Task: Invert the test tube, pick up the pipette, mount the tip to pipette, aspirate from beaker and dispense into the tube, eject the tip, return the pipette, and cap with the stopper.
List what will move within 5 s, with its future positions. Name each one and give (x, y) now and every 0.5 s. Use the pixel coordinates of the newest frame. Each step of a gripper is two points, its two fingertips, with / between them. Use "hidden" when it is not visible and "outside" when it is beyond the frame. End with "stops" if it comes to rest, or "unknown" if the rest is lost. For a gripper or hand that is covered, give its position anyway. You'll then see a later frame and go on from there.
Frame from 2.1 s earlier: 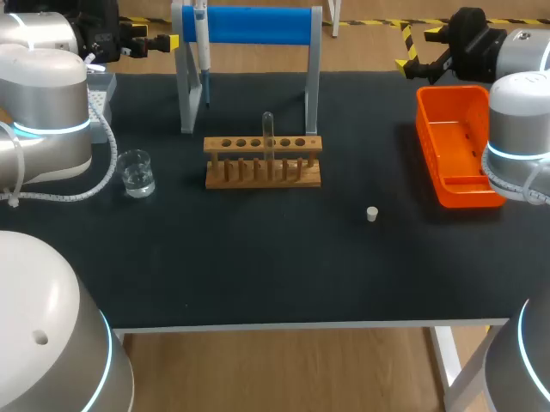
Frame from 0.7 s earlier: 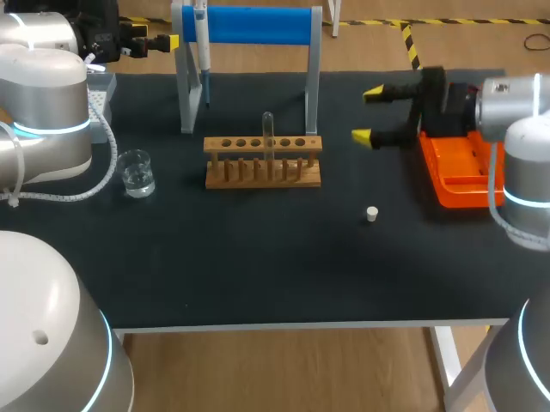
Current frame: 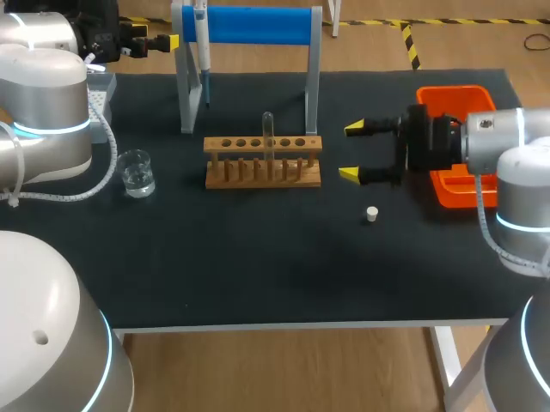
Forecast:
robot's left gripper: (148, 29)/(176, 38) (171, 72)/(191, 92) (178, 115)/(196, 143) (185, 124)/(208, 151) stops
robot's right gripper: (337, 171)/(342, 134) (337, 170)/(342, 134) (337, 170)/(342, 134) (337, 170)/(342, 134) (336, 169)/(341, 133) (317, 150)/(317, 116) (288, 145)/(284, 114) (272, 141)/(268, 116) (266, 143)/(261, 121) (260, 140)/(257, 122) (258, 135)/(257, 127)

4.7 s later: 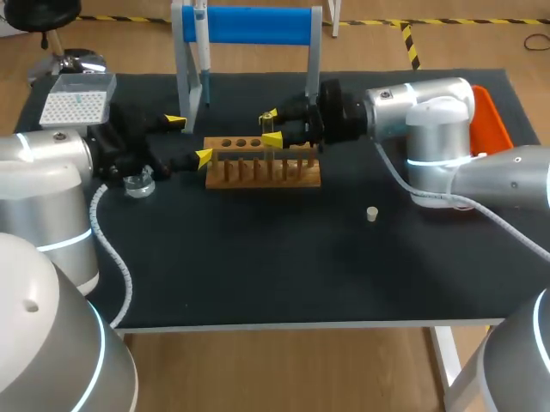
clear glass test tube: (269, 142) (268, 141) (270, 136) (271, 130) (269, 124) (268, 119) (270, 116) (274, 116) (278, 119) (283, 129) (286, 140)
robot's right gripper: (259, 138)/(256, 123) (257, 133)/(256, 127) (259, 127)/(258, 121) (260, 121)/(259, 115) (259, 112)/(258, 106) (257, 107)/(256, 100) (258, 99)/(257, 93) (263, 100)/(263, 93) (268, 95)/(267, 90) (273, 93)/(272, 93) (274, 106)/(273, 111)

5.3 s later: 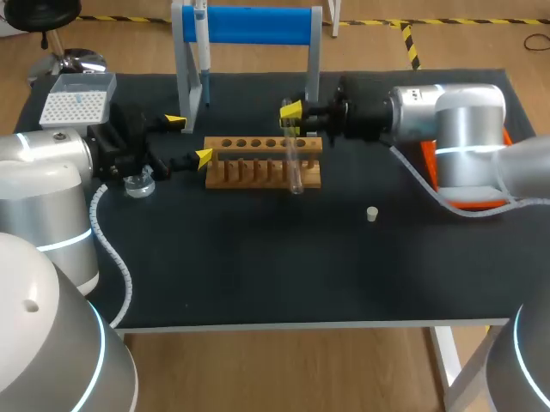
clear glass test tube: (291, 146) (296, 142) (298, 139) stops
robot's left gripper: (187, 123)/(210, 150) (187, 123)/(210, 150) (187, 123)/(210, 150) (187, 123)/(210, 150) (179, 97)/(203, 130) (185, 76)/(208, 123) (188, 78)/(210, 130) (198, 85)/(219, 132) (234, 119)/(236, 151) (251, 134)/(245, 168) (271, 149)/(267, 183)

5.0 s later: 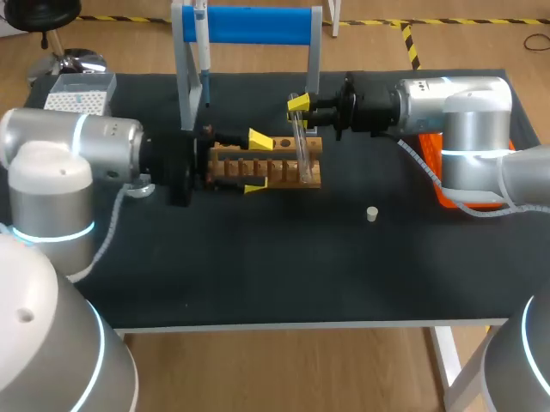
robot's left gripper: (271, 149)/(267, 183) (302, 143)/(296, 176) (309, 143)/(304, 176) (316, 144)/(310, 177) (318, 151)/(314, 169) (317, 158)/(315, 166) stops
robot's right gripper: (285, 107)/(284, 115) (285, 107)/(284, 115) (285, 107)/(284, 115) (285, 107)/(284, 115) (285, 107)/(284, 115) (285, 107)/(284, 114) (285, 101)/(284, 120) (286, 94)/(284, 128) (326, 113)/(327, 129) (332, 139)/(341, 133) (331, 158)/(344, 136)

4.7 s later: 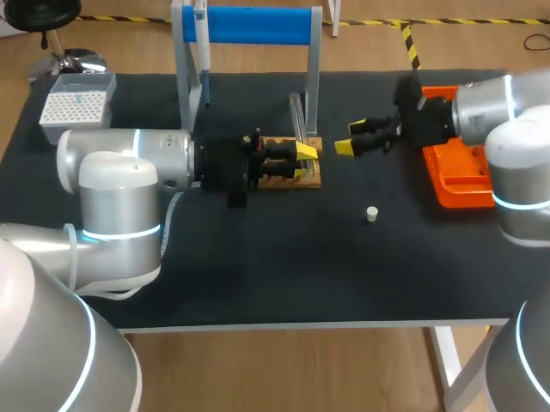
clear glass test tube: (302, 136) (302, 136) (302, 136) (302, 136) (300, 133) (299, 118) (294, 113) (290, 109) (285, 106) stops
robot's left gripper: (317, 158)/(316, 166) (317, 158)/(316, 166) (317, 158)/(316, 165) (317, 158)/(316, 165) (315, 153)/(314, 161) (314, 119)/(313, 130) (311, 105)/(310, 116) (307, 97)/(306, 107) (302, 83)/(301, 92) stops
robot's right gripper: (334, 146)/(345, 131) (329, 164)/(342, 141) (326, 169)/(336, 143) (325, 169)/(335, 143) (325, 169)/(335, 143) (325, 169)/(335, 143) (325, 169)/(335, 143) (325, 169)/(335, 143) (325, 169)/(335, 143) (326, 169)/(335, 143) (315, 180)/(326, 149)

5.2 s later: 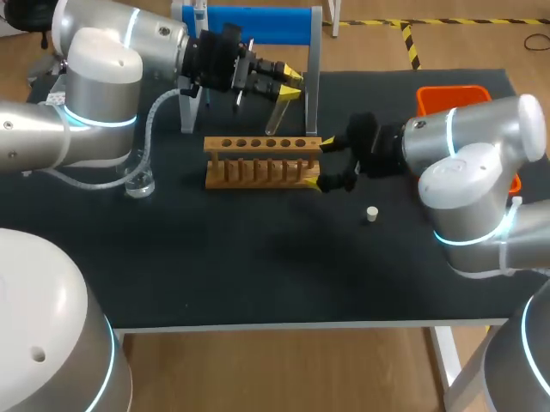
clear glass test tube: (284, 105) (284, 105) (284, 105) (284, 104) (283, 102) (281, 106) (278, 106) (276, 106) (275, 108) (275, 110) (274, 113)
robot's left gripper: (302, 82)/(301, 91) (302, 82)/(301, 91) (302, 82)/(301, 91) (300, 78)/(299, 86) (298, 74)/(297, 81) (294, 76)/(294, 83) (289, 77)/(289, 83) (287, 76)/(287, 82) (285, 75)/(286, 82) (286, 78)/(287, 85) (285, 82)/(286, 89)

